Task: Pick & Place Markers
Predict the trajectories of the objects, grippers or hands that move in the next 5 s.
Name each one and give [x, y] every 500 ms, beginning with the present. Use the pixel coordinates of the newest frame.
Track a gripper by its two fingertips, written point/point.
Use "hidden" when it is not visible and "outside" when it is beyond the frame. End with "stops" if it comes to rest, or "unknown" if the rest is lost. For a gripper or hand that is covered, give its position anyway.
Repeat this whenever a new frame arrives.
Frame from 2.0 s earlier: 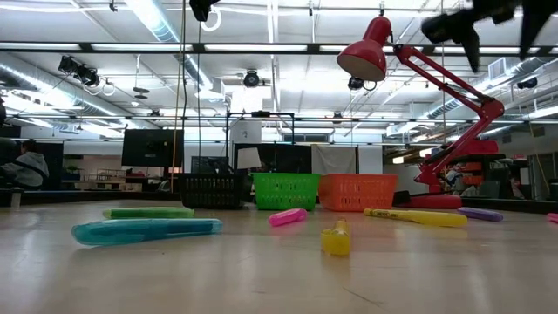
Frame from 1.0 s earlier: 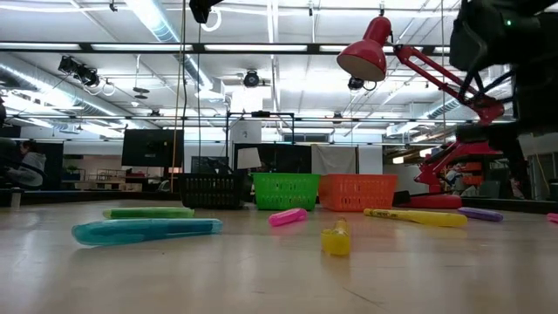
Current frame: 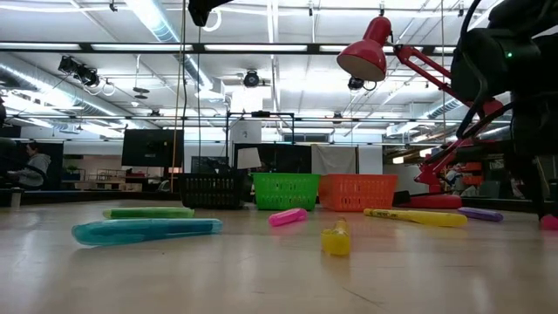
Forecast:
pink highlighter: [550, 222] [537, 188] [459, 87] [239, 175] [75, 241] [39, 257] stops
robot's left gripper: outside outside outside outside outside outside outside outside outside [29, 22]/outside outside
robot's right gripper: outside [556, 194]/[554, 194] [498, 115]/[496, 115] [398, 21]/[397, 22] outside outside outside stops

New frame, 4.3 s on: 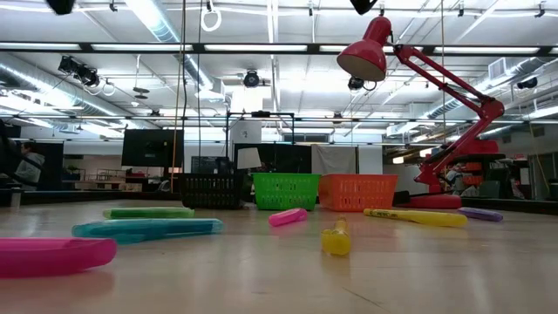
pink highlighter: [39, 257] [39, 257] [39, 257] [39, 257] [36, 261] [41, 234] [70, 175] [102, 150] [134, 125] [169, 117] [208, 136]
robot's left gripper: [61, 7]/outside outside outside outside outside outside [41, 133]/[38, 131] [112, 68]/[111, 66] [128, 97]/[129, 97] [184, 127]/[185, 126] [212, 140]/[213, 140]

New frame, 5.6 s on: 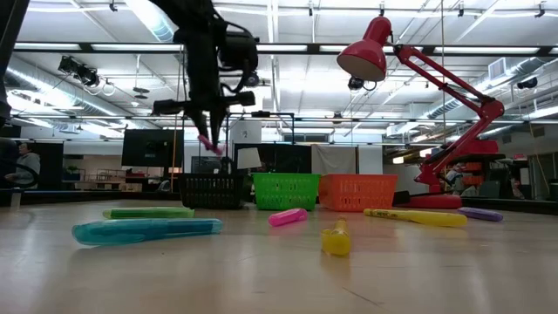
pink highlighter: [210, 145] hidden hidden [208, 184] stops
robot's left gripper: [212, 148]/[213, 148] [213, 177]/[214, 176] [206, 184]/[219, 181] [228, 157]/[245, 152] [246, 120]/[253, 112] [278, 84]/[273, 68] [297, 15]/outside outside outside stops

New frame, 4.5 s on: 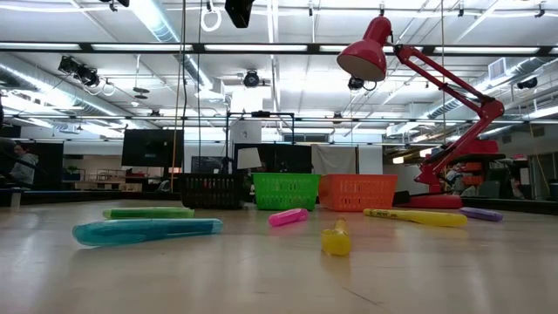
robot's right gripper: outside outside outside outside outside outside outside outside outside [533, 57]/[527, 60] outside

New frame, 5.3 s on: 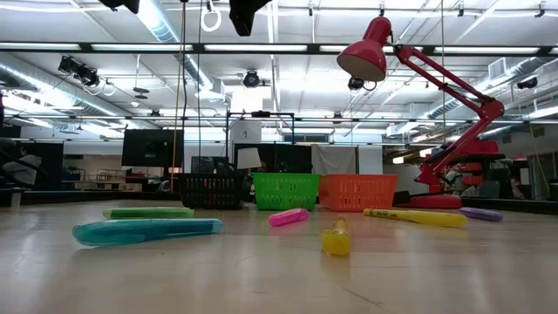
pink highlighter: hidden hidden hidden hidden hidden hidden [236, 97] [206, 121] [193, 139] [205, 147] [210, 161]
robot's left gripper: outside outside outside outside outside [293, 29]/[294, 27] [238, 100]/[240, 98] [180, 129]/[182, 129] [198, 142]/[200, 141] [219, 148]/[221, 148] [203, 162]/[205, 162]

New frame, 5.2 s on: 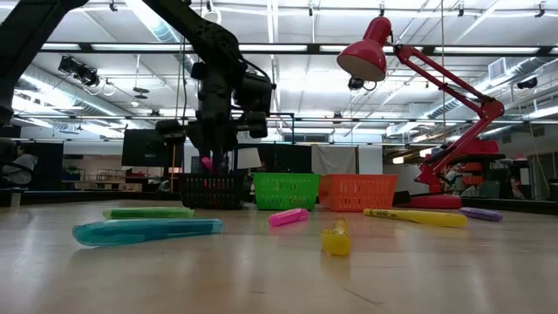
pink highlighter: [211, 168] [212, 178] [212, 184] stops
robot's left gripper: [209, 172]/[211, 172] [206, 175]/[225, 173] [223, 160]/[247, 154] [244, 103]/[254, 96] [287, 46]/[290, 27] outside outside outside stops
robot's right gripper: outside outside outside outside outside outside outside/[346, 10] [357, 18]/[347, 28] [369, 88]/[353, 89] [409, 148]/[381, 144] [420, 201]/[391, 196]

